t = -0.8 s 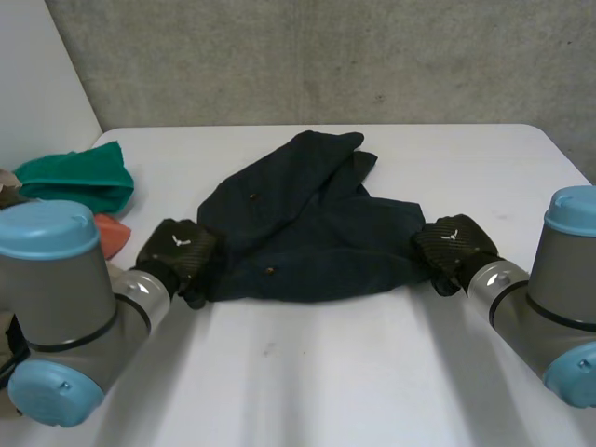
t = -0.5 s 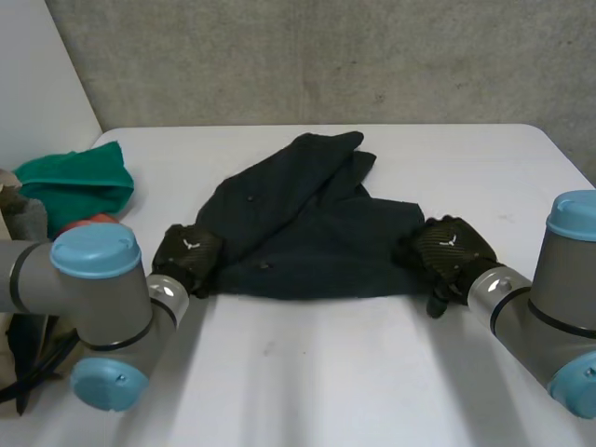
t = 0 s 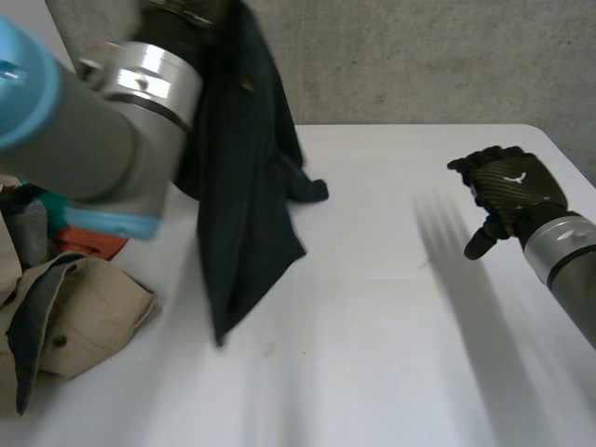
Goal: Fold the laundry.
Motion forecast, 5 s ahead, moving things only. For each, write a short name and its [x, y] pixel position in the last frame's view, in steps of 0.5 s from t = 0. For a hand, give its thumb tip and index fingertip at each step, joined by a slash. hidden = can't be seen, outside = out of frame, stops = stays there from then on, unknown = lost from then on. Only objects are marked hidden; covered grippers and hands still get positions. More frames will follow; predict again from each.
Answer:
dark shorts: [246, 168] [326, 272] [313, 233] [301, 195] [291, 160] [293, 70] [291, 214] [302, 226] [313, 238] [323, 239] [334, 237]
left robot hand: [233, 14]/[228, 2] [343, 191]/[371, 119] [264, 164]/[287, 110] [186, 138]/[203, 101] [126, 98]/[142, 76] outside [203, 223]/[218, 191] [200, 257]/[215, 227] [198, 291]/[211, 263] [216, 261]/[232, 219] [239, 214]/[258, 156]
right robot hand: [470, 253]/[450, 166] [490, 263]/[464, 180] [471, 214]/[445, 153] [451, 165]/[426, 126] [447, 114]/[421, 95] outside [396, 253]/[376, 228] [417, 264]/[398, 240] [438, 275]/[420, 251] [443, 255]/[426, 215] [444, 227]/[427, 167]

